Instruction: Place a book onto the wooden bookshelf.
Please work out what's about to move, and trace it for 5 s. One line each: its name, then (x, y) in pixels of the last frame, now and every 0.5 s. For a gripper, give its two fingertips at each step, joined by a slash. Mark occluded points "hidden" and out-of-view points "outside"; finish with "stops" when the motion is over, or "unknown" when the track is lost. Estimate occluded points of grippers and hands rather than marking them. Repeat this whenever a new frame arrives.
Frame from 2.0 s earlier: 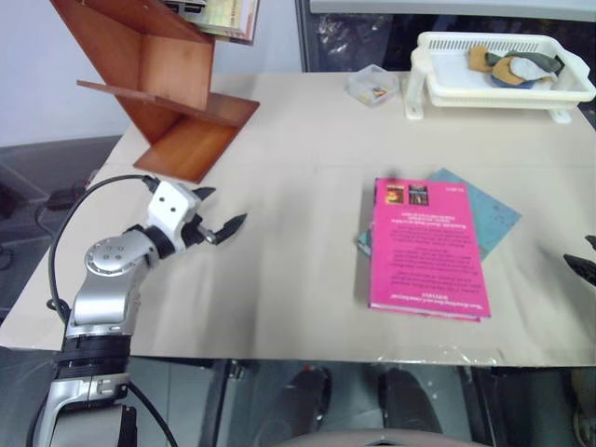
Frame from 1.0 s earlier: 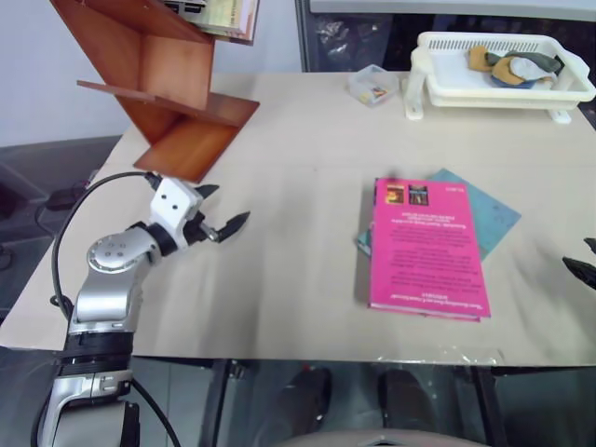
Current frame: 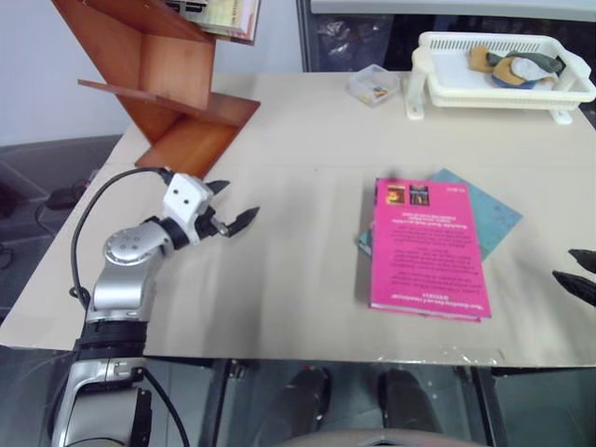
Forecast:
pink hardcover book: (428, 246) (428, 246) (428, 246) (433, 248) (437, 249) (438, 247) (399, 198) (403, 173) (419, 235) (416, 237) (414, 238)
left gripper: (230, 182)/(260, 207) (275, 206)/(297, 223) (332, 246)/(346, 255) (381, 272)/(374, 275) (400, 268)/(388, 272) (399, 274)/(391, 277) (369, 235)/(364, 240) (372, 219)/(367, 225) (382, 269)/(376, 273) (381, 265)/(373, 271) (376, 264)/(367, 271)
right gripper: (568, 250)/(552, 272) (557, 235)/(547, 257) (554, 226)/(548, 251) (535, 245)/(537, 285) (541, 252)/(540, 292) (545, 247)/(542, 287) (543, 244)/(540, 282) (536, 243)/(532, 279) (536, 245)/(532, 281) (538, 242)/(534, 279) (540, 240)/(535, 277)

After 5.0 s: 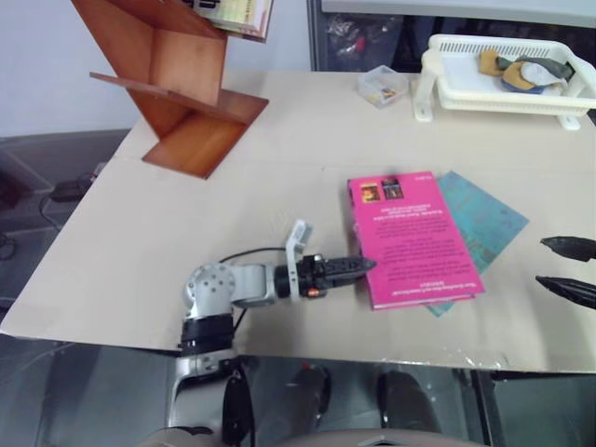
pink hardcover book: (414, 238) (414, 238) (414, 238) (414, 238) (417, 238) (389, 212) (361, 186) (326, 146) (332, 121) (283, 89) (230, 79)
left gripper: (376, 264)/(367, 271) (367, 230)/(360, 245) (362, 200)/(358, 222) (377, 201)/(370, 224) (386, 210)/(377, 226) (361, 190)/(354, 203) (335, 169)/(332, 179) (313, 139)/(306, 150) (304, 122)/(308, 138) (263, 83)/(277, 93) (222, 69)/(231, 83)
right gripper: (540, 240)/(535, 277) (531, 236)/(528, 274) (522, 237)/(521, 273) (531, 244)/(528, 283) (530, 240)/(527, 279) (515, 228)/(513, 265) (499, 215)/(498, 250) (493, 203)/(494, 237) (493, 196)/(495, 229) (502, 170)/(504, 203) (508, 154)/(512, 186)

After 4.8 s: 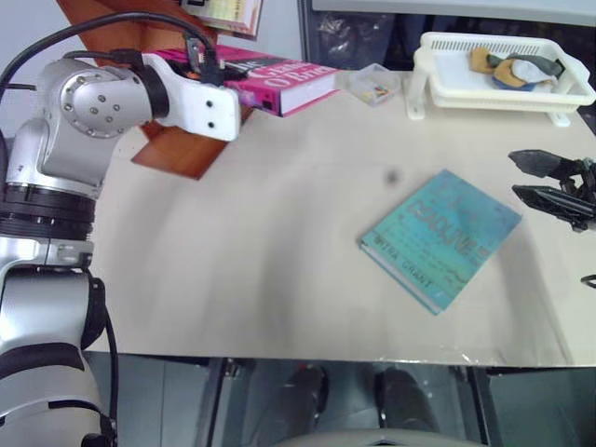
pink hardcover book: (245, 78) (207, 81) (177, 84) (158, 81) (143, 75) (131, 75) (125, 82) stops
left gripper: (233, 68)/(248, 77) (206, 71)/(207, 92) (179, 72)/(175, 98) (159, 69)/(157, 95) (144, 65)/(145, 90) (133, 66)/(134, 91) (128, 72)/(129, 101) (124, 75)/(126, 115) (125, 72)/(129, 124) (146, 73)/(150, 127) (166, 74)/(172, 130)
right gripper: (508, 155)/(512, 187) (509, 153)/(512, 183) (512, 148)/(516, 178) (521, 139)/(527, 169) (529, 129)/(538, 161) (529, 122)/(538, 154) (528, 117)/(537, 150) stops

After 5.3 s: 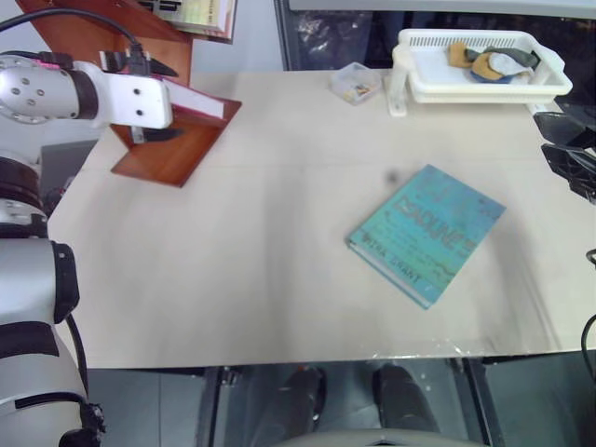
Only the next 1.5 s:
left gripper: (179, 75)/(184, 131) (198, 86)/(198, 141) (199, 93)/(195, 146) (207, 96)/(205, 147)

